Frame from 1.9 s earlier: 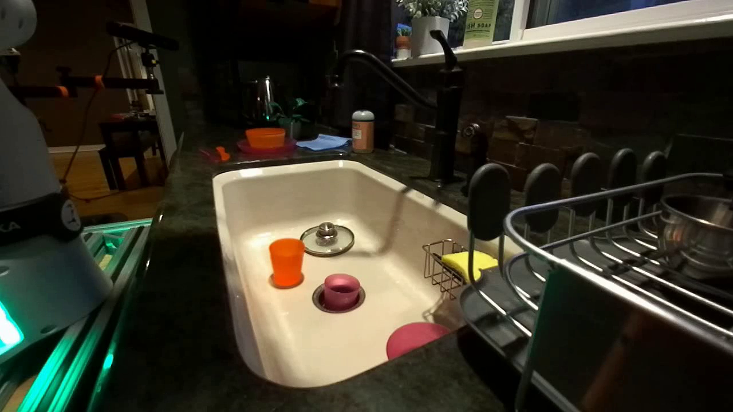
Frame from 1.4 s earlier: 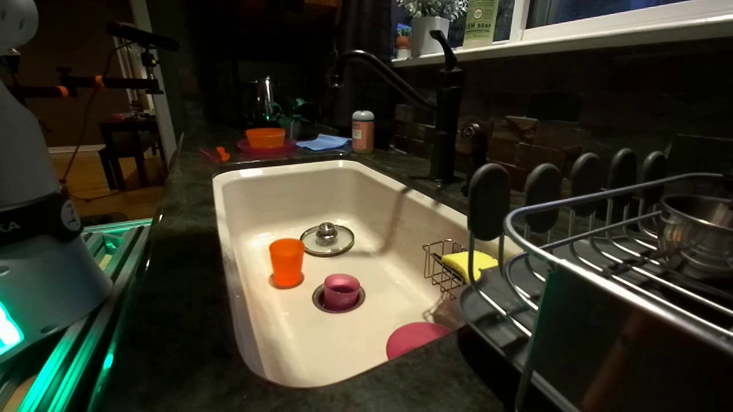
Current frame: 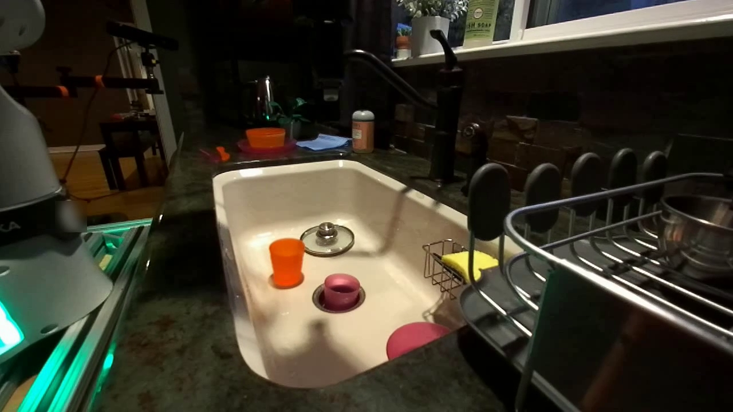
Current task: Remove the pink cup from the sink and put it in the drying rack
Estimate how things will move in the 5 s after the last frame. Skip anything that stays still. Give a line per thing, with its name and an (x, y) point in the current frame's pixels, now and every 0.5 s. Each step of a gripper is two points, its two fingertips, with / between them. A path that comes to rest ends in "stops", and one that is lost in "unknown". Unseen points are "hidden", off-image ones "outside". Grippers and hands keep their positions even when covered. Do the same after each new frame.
gripper: (332, 122)/(326, 117) (331, 128)/(323, 122) (326, 194)/(311, 180) (335, 247)/(310, 233) (330, 278)/(305, 259) (348, 275)/(324, 257) (345, 288)/(325, 264) (347, 304)/(330, 276) (355, 303)/(341, 275) stops

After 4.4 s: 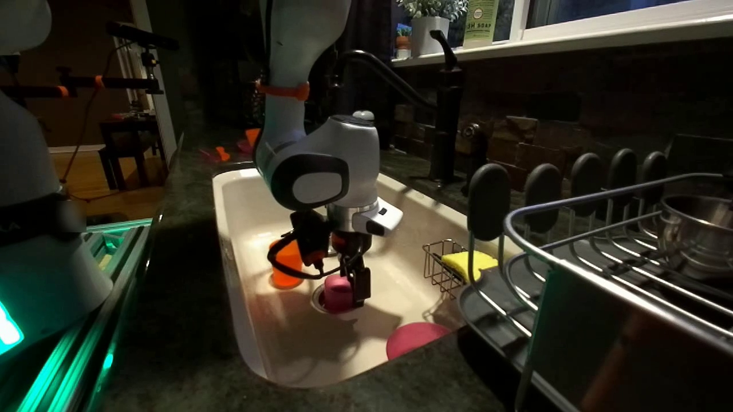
pink cup: (340, 294) (340, 294) (340, 294) (340, 290) (339, 286) (339, 281) (332, 269) (333, 261) (354, 255) (362, 252) (390, 243)
gripper: (358, 304)/(346, 276) (357, 302)/(346, 276) (352, 299)/(348, 288) (349, 296)/(349, 294) (350, 293)/(349, 292) (351, 281)/(350, 280) (341, 268)/(340, 267) (342, 259)/(341, 258) (364, 250)/(363, 249) (369, 247)/(368, 246) (393, 242)/(392, 241)

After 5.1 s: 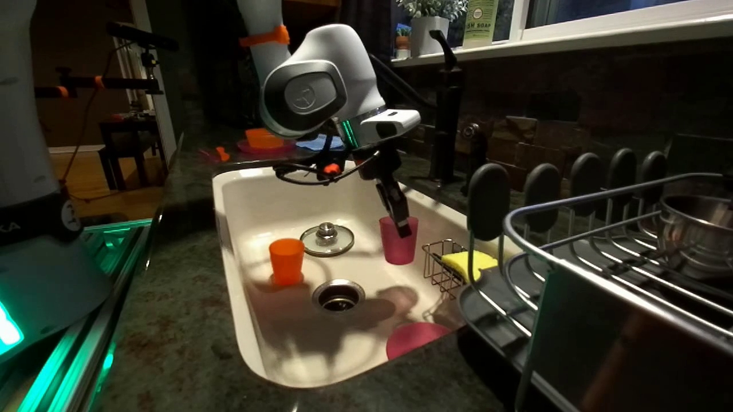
pink cup: (399, 240) (411, 216) (440, 186) (467, 160) (492, 145) (549, 113) (598, 69) (627, 38) (663, 18) (683, 27) (688, 92)
gripper: (404, 235)/(403, 234) (415, 209)/(414, 208) (448, 188)/(447, 187) (470, 154)/(469, 153) (497, 137)/(496, 136) (551, 109)/(550, 108) (605, 53)/(604, 54) (631, 8)/(630, 9) outside outside outside/(730, 19)

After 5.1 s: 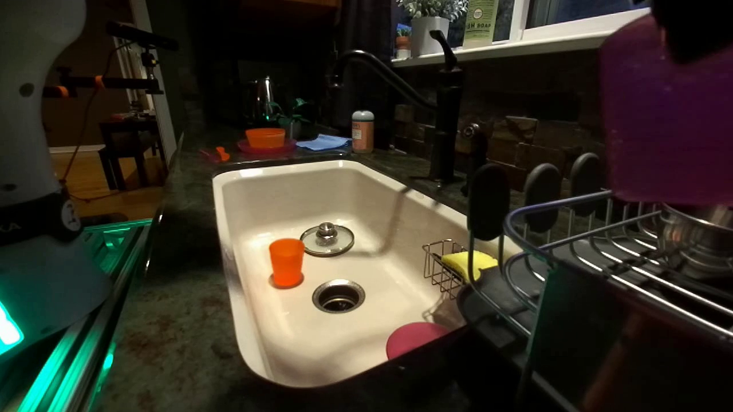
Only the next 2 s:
pink cup: (689, 110) (657, 187) (637, 272) (667, 278) (678, 291)
gripper: (717, 58)/(715, 61) (661, 162)/(660, 162) (653, 202)/(650, 197) outside/(729, 109) outside/(688, 50)

